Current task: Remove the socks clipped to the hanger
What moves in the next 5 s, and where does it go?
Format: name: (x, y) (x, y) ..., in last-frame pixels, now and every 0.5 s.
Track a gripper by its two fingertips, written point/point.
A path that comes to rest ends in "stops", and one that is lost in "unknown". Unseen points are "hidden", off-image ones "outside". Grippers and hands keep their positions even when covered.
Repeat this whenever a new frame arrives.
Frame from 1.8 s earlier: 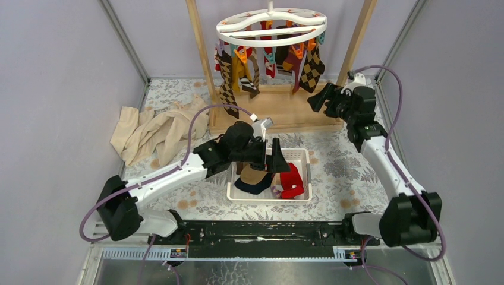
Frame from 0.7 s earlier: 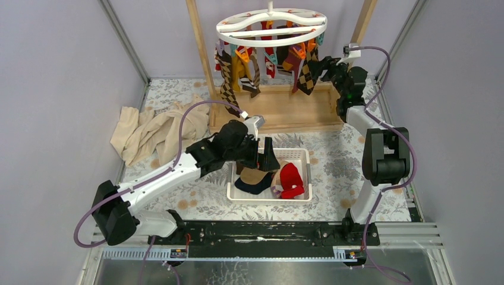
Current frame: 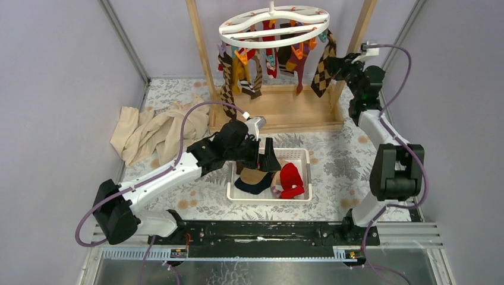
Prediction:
brown argyle sock: (324, 69) (339, 71) (318, 88) (297, 105) (275, 114) (268, 112) (269, 115) (268, 118) (266, 120) (265, 116) (264, 113)
purple and maroon striped sock: (298, 65) (305, 65) (304, 69) (303, 74) (298, 86) (292, 98) (292, 98) (290, 97) stops
white round clip hanger: (274, 27) (272, 28) (269, 28) (265, 28) (262, 27) stops
robot's left gripper: (263, 164)/(280, 167) (263, 163)/(280, 167) (263, 164)/(279, 168) (263, 163)/(279, 167) (261, 162)/(276, 166) (258, 159)/(274, 164) (256, 156)/(270, 163) (259, 142)/(272, 153) (252, 128)/(269, 139) (269, 132)/(269, 133) (269, 130)/(269, 130)
robot's right gripper: (331, 58)/(331, 58) (344, 61)/(344, 61) (343, 71)/(343, 71) (318, 88)/(318, 88) (275, 104)/(275, 104) (265, 106)/(265, 106) (265, 111)/(265, 111) (264, 112)/(264, 112) (264, 114)/(264, 114) (263, 114)/(263, 114) (262, 115)/(271, 108)

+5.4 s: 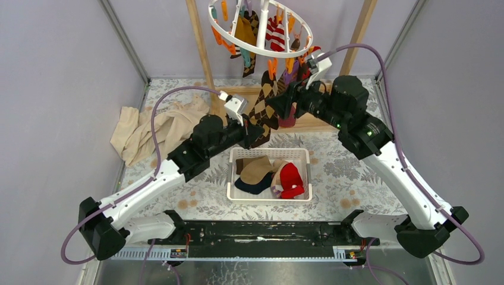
brown argyle sock: (263, 111) (262, 109) (261, 107) (263, 108) (264, 109) (264, 109) (263, 109) (263, 122) (262, 138) (260, 155) (256, 172)
purple and maroon striped sock: (288, 96) (286, 98) (287, 98) (289, 99) (291, 100) (288, 99) (289, 99) (295, 97) (302, 93) (307, 87) (309, 75)
robot's left gripper: (264, 129)/(264, 129) (261, 129)/(261, 129) (260, 127)/(260, 127) (261, 126)/(261, 126) (262, 127)/(262, 127) (263, 128)/(263, 128) (263, 128)/(263, 128) (264, 129)/(264, 129) (269, 137)/(269, 137) (267, 163)/(268, 163) (260, 169)/(272, 173)
robot's right gripper: (268, 99)/(281, 92) (271, 69)/(283, 65) (268, 63)/(279, 60) (266, 64)/(277, 61) (266, 68)/(277, 64) (263, 66)/(274, 63) (264, 65)/(271, 63) (262, 65)/(272, 61) (268, 88)/(286, 82) (283, 105)/(301, 101) (285, 112)/(303, 108)

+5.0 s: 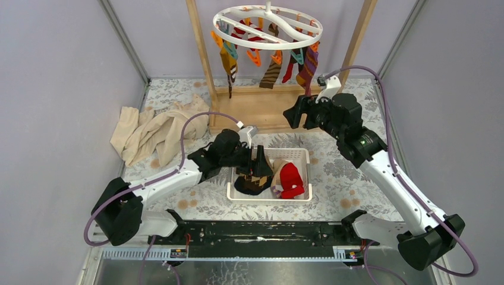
purple and maroon striped sock: (309, 75) (308, 76) (307, 76) (306, 77) (305, 76) (312, 82) (322, 89) (298, 104) (272, 114) (278, 111) (283, 106)
robot's left gripper: (259, 169)/(273, 173) (260, 156)/(275, 161) (255, 155)/(272, 160) (254, 152)/(271, 158) (254, 153)/(270, 158) (253, 153)/(270, 158) (255, 153)/(271, 158) (257, 152)/(273, 157) (255, 149)/(271, 156) (255, 149)/(271, 156) (257, 144)/(272, 153)
robot's right gripper: (285, 112)/(303, 109) (308, 102)/(324, 104) (310, 87)/(317, 89) (305, 83)/(313, 85) (300, 78)/(304, 79) (308, 80)/(308, 80) (320, 88)/(320, 88) (295, 110)/(295, 110) (267, 121)/(267, 121) (273, 117)/(273, 117) (276, 118)/(276, 118)

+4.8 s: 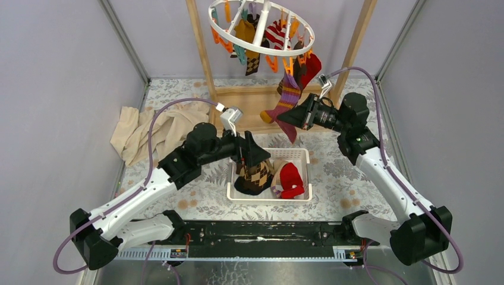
purple and maroon striped sock: (285, 106) (280, 108) (278, 113) (277, 113) (275, 112) (273, 110) (278, 112) (281, 112) (283, 112) stops
robot's left gripper: (256, 147)/(271, 155) (251, 135)/(264, 144) (260, 123)/(267, 135) (268, 124)/(269, 128) (268, 122)/(268, 122) (274, 123)/(274, 123) (278, 121)/(278, 121) (281, 123)/(281, 123) (285, 123)/(285, 123) stops
robot's right gripper: (278, 116)/(278, 116) (276, 121)/(276, 121) (276, 123)/(276, 123) (276, 123)/(276, 123) (277, 121)/(279, 121) (289, 105)/(303, 102) (288, 89)/(308, 86) (284, 84)/(307, 81) (284, 78)/(309, 74) (286, 74)/(312, 72) (288, 69)/(305, 67)

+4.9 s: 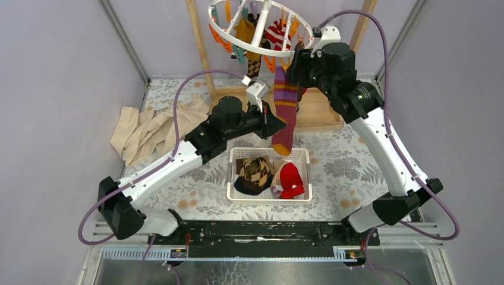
purple and maroon striped sock: (285, 110) (286, 111) (287, 111) (286, 111) (286, 111) (286, 111) (285, 111) (283, 111) (283, 111) (283, 111) (280, 127)
robot's right gripper: (288, 70)/(305, 69) (288, 67)/(305, 66) (293, 65)/(311, 64) (289, 62)/(307, 61) (281, 65)/(299, 63) (275, 61)/(293, 59) (277, 60)/(295, 58) (273, 63)/(290, 60) (274, 62)/(291, 59) stops

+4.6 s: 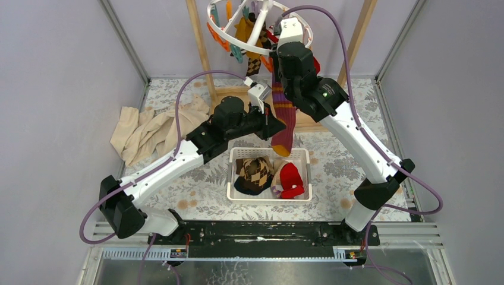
purple and maroon striped sock: (283, 111) (279, 130) (275, 150) (270, 169) (269, 176) stops
white round clip hanger: (260, 24) (263, 26) (266, 27) stops
robot's left gripper: (286, 126)/(286, 126) (285, 127)/(285, 127) (282, 137)/(282, 137) (275, 164)/(277, 164) (260, 165)/(277, 172) (254, 155)/(271, 162) (254, 153)/(272, 160) stops
robot's right gripper: (281, 61)/(285, 60) (273, 62)/(293, 58) (286, 84)/(313, 81) (297, 110)/(322, 108) (283, 147)/(300, 142) (274, 180)/(287, 174) (277, 180)/(292, 175) (271, 162)/(288, 156) (283, 131)/(303, 129) (288, 127)/(308, 127) (291, 127)/(311, 127)

